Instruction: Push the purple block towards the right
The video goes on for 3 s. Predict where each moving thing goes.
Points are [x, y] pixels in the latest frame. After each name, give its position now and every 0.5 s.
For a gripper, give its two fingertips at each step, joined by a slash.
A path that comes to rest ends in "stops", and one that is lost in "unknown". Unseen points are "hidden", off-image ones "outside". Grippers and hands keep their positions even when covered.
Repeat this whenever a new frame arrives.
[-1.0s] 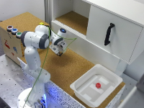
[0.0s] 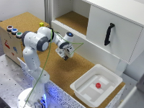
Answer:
purple block: [66, 58] [70, 60] [73, 63] [76, 65] [77, 66] stops
gripper: [65, 54]/[65, 54] [69, 57]/[69, 57] [73, 59]/[73, 59] [77, 62]/[76, 62] [78, 61]/[78, 61] [78, 59]/[77, 58] [80, 63]/[75, 59]

